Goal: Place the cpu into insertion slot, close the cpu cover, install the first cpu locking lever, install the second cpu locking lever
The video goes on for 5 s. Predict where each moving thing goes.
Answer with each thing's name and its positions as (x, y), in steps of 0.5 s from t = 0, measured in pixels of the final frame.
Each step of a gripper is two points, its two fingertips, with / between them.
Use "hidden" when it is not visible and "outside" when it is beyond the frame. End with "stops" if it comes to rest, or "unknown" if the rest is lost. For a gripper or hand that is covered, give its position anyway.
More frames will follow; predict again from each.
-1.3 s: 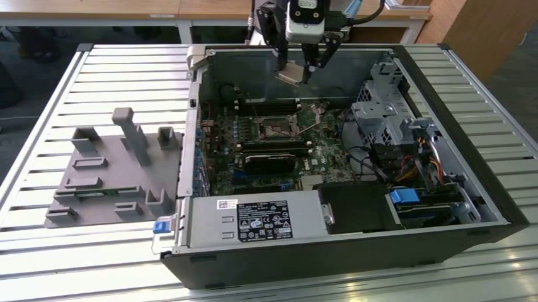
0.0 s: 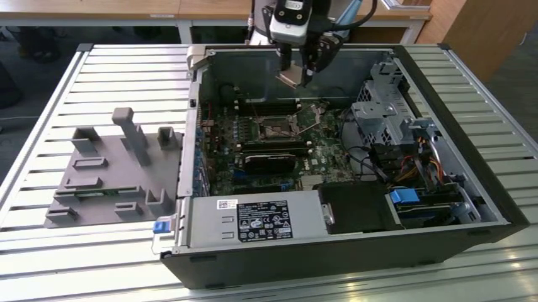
square silver CPU: (293, 76) (293, 77) (293, 79) (293, 80) (293, 81) (291, 82) (289, 83) (288, 84) (287, 85) stops
gripper: (304, 92)/(286, 79) (303, 93)/(287, 80) (303, 95)/(288, 81) (302, 96)/(289, 82) (302, 98)/(290, 83) (301, 99)/(290, 84) (298, 100)/(288, 85) (296, 101)/(286, 85) (295, 103)/(286, 87) stops

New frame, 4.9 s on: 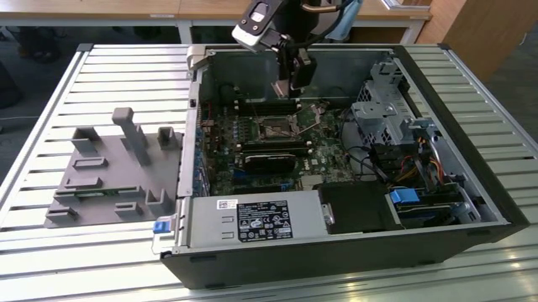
square silver CPU: (285, 87) (283, 89) (282, 91) (281, 92) (280, 94) (279, 95) (278, 96) stops
gripper: (292, 105)/(285, 89) (291, 107)/(284, 91) (290, 108)/(283, 92) (289, 110)/(283, 94) (288, 111)/(282, 95) (286, 113)/(282, 97) (285, 114)/(281, 98) (284, 115)/(280, 99) (282, 115)/(279, 99) stops

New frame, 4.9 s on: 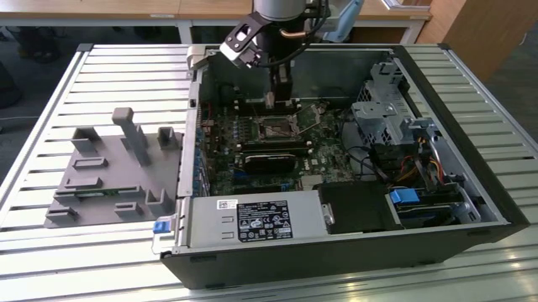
square silver CPU: (275, 99) (274, 101) (274, 103) (274, 106) (275, 108) (276, 110) (277, 112) stops
gripper: (279, 116)/(277, 100) (278, 117)/(276, 102) (278, 120)/(276, 105) (279, 122)/(276, 107) (280, 124)/(277, 109) (280, 126)/(277, 111) (280, 128)/(277, 113) stops

